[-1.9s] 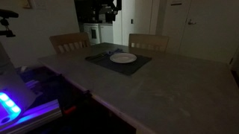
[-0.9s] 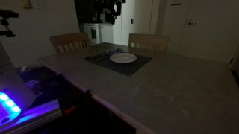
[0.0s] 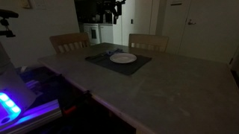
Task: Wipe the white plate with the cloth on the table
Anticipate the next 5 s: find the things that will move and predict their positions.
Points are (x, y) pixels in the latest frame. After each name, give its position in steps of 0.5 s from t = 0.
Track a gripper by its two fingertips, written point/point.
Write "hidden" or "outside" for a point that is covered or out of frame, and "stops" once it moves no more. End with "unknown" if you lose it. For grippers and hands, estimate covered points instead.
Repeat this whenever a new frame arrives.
gripper: (115, 24)/(103, 23) (123, 26)/(112, 26) (121, 29)/(112, 29) (120, 30)/(112, 29) (119, 31)/(111, 31) (119, 37)/(112, 37) (118, 43)/(112, 41) (117, 45)/(111, 44) (117, 48)/(111, 47) (115, 52)/(109, 50) (115, 53)/(110, 51)

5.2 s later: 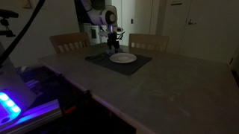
blue cloth: (114, 52) (115, 52) (115, 49) (114, 47) (114, 44) (116, 39) (117, 40) (117, 46) (117, 47) (116, 47) (119, 51)
gripper: (116, 53)/(110, 51) (118, 52)/(114, 51) (117, 51)/(116, 51) (116, 49)/(115, 49) (115, 42)/(115, 42) (117, 37)/(116, 37) (118, 38)/(117, 38) (118, 44)/(117, 44) (118, 46)/(117, 46) (118, 44)/(117, 44) (121, 49)/(120, 48)

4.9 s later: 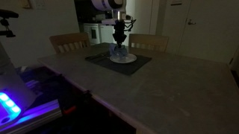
blue cloth: (119, 51) (121, 55) (122, 57) (124, 58) (125, 58) (124, 57) (122, 56) (120, 56) (122, 56) (123, 57) (124, 57)
gripper: (120, 48)/(119, 48) (122, 53)/(121, 53) (123, 59)/(122, 59) (126, 59)/(126, 59) (127, 59)/(127, 59) (125, 58)/(125, 57) (122, 56)/(122, 56) (119, 58)/(119, 57) (123, 61)/(122, 61) (126, 61)/(125, 61) (125, 59)/(125, 59)

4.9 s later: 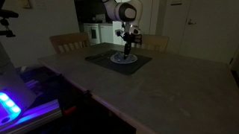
blue cloth: (124, 57) (124, 58) (123, 58) (123, 58) (122, 57) (121, 57) (121, 57) (124, 58) (123, 56) (119, 53) (115, 49)
gripper: (125, 60)/(125, 59) (123, 57)/(123, 57) (122, 58)/(121, 58) (129, 61)/(128, 61) (127, 60)/(127, 59) (122, 57)/(122, 57) (120, 59)/(120, 59) (124, 60)/(124, 60) (124, 57)/(124, 57) (120, 50)/(120, 49) (113, 49)/(113, 49)

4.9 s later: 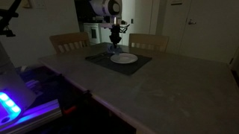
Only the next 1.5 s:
gripper: (115, 48)/(114, 48) (112, 51)/(112, 50) (118, 44)/(117, 44) (114, 45)/(114, 45)

